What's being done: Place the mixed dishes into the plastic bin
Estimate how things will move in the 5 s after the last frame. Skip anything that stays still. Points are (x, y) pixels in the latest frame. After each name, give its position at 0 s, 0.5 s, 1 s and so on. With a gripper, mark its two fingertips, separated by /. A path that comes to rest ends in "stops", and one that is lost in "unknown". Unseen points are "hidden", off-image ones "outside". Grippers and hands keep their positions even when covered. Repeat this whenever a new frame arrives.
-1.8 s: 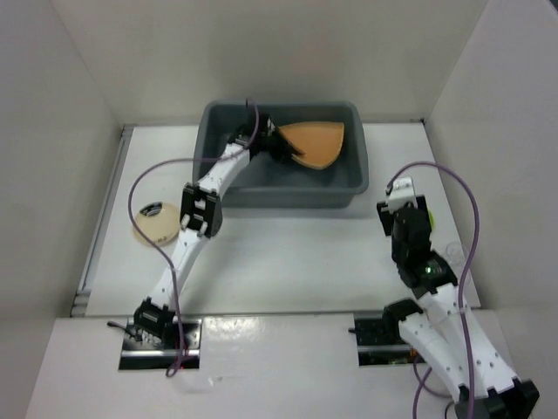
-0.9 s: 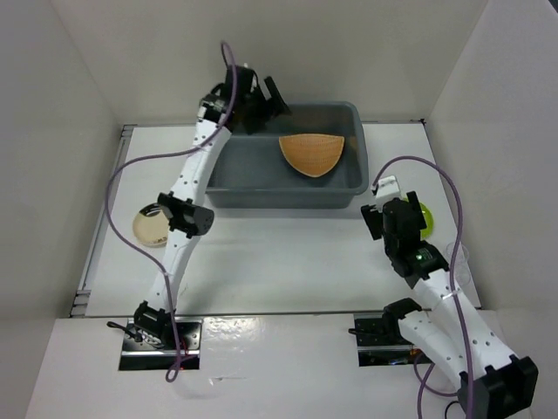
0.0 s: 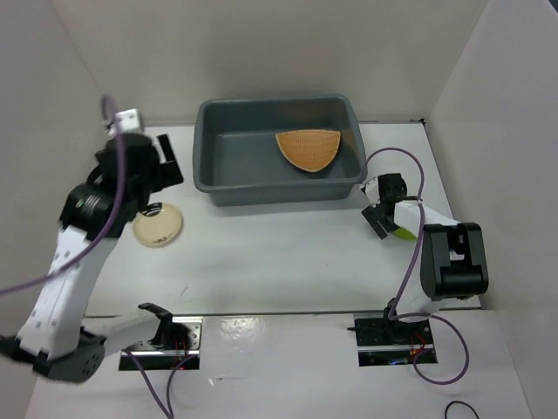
green plate: (407, 222) (412, 217) (381, 144) hidden hidden (308, 148) stops
cream plate with black patch: (158, 224) (158, 224) (158, 224) (158, 224) (158, 224) (158, 224) (158, 224) (162, 211) (147, 154) (209, 113) (285, 122)
robot's left gripper: (137, 174)/(175, 164) (124, 187)/(162, 175) (129, 191)/(165, 178) (150, 208)/(180, 194) (151, 236)/(177, 217) (160, 249)/(172, 222) (160, 251)/(163, 223) (163, 229)/(163, 222) (141, 197)/(141, 197) (202, 95)/(202, 95) (282, 135)/(282, 135)
robot's right gripper: (386, 233)/(405, 219) (400, 225)/(400, 225) (386, 148)/(386, 148) (310, 153)/(310, 153) (293, 153)/(300, 140) (334, 183)/(355, 161) (356, 220)/(381, 203) (357, 227)/(383, 212) (358, 227)/(384, 211) (359, 226)/(386, 211) (363, 223)/(392, 209)

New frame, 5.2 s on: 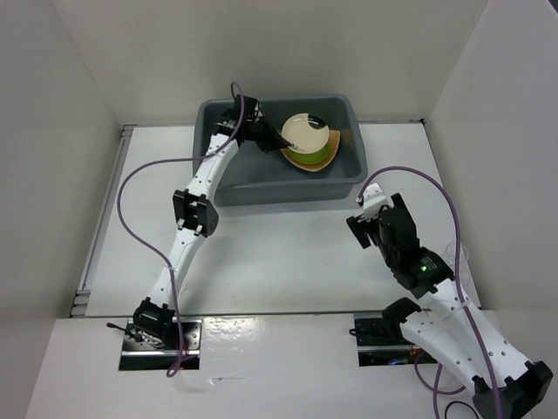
cream plate with black patch: (305, 134) (305, 146) stops
robot's left gripper: (289, 146)/(289, 146) (291, 159)/(294, 154) (249, 116)/(268, 99) (172, 97)/(201, 81) (174, 132)/(204, 118) (163, 147)/(192, 132) (148, 177)/(172, 156) (138, 182)/(163, 160) (143, 199)/(168, 178) (151, 218)/(176, 199) (152, 221)/(177, 202)
robot's right gripper: (364, 224)/(392, 209) (365, 223)/(394, 209) (368, 222)/(397, 209) (407, 220)/(436, 214) (425, 232)/(454, 228) (428, 245)/(455, 240) (430, 254)/(444, 251) (440, 160)/(441, 160) (286, 150)/(287, 150) (253, 161)/(253, 160) (250, 182)/(254, 174)

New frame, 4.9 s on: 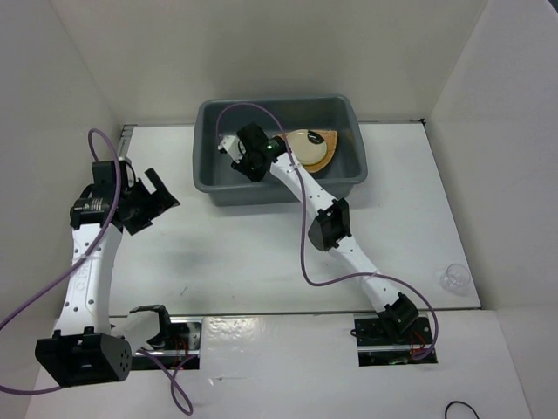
robot's left gripper: (151, 221)/(177, 202) (156, 217)/(182, 200) (181, 202)/(205, 191) (185, 203)/(208, 191) (185, 199)/(208, 187) (183, 203)/(207, 192) (181, 206)/(205, 195) (181, 207)/(205, 195) (180, 209)/(204, 198) (177, 209)/(201, 198) (176, 211)/(200, 200)
robot's right gripper: (251, 181)/(254, 176) (249, 151)/(266, 130) (377, 201)/(405, 186) (411, 256)/(443, 248) (417, 267)/(448, 258) (425, 275)/(455, 268) (430, 260)/(461, 253) (429, 270)/(460, 264) (433, 281)/(464, 274) (433, 286)/(464, 277) (436, 295)/(459, 289)

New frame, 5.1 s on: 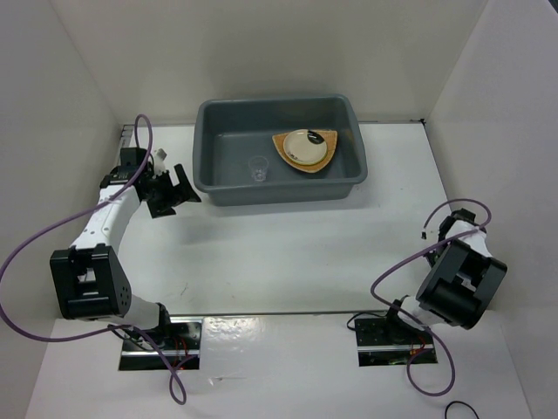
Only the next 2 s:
robot's left gripper: (176, 212)/(199, 200) (171, 212)/(194, 199) (151, 215)/(177, 199) (144, 225)/(170, 207) (141, 247)/(169, 228)
robot's right gripper: (444, 293)/(449, 293) (443, 178)/(447, 176) (309, 104)/(312, 101) (256, 142)/(257, 139) (260, 155)/(261, 152)

